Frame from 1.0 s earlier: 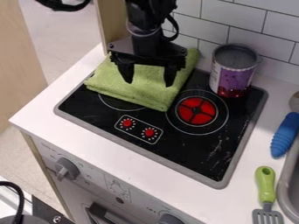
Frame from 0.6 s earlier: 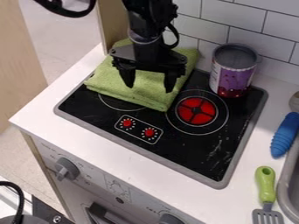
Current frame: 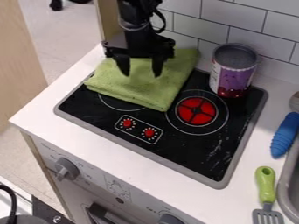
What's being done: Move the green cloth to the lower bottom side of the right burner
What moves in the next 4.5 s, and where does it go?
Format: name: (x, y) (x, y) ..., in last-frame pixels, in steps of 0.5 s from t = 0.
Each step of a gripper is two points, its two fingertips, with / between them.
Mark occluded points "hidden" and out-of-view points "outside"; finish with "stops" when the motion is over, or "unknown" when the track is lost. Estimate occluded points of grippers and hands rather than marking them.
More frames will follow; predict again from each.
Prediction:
green cloth: (144, 73) (144, 74) (143, 79) (141, 84) (152, 97) (156, 104) (156, 113) (154, 115) (148, 115) (149, 116)
black robot gripper: (127, 76)/(156, 77) (138, 77)/(149, 78) (138, 85)/(147, 85) (138, 93)/(145, 93) (153, 107)/(160, 106) (158, 116)/(165, 114) (158, 126)/(165, 124) (154, 126)/(163, 123) (140, 115)/(155, 112) (126, 103)/(165, 94)

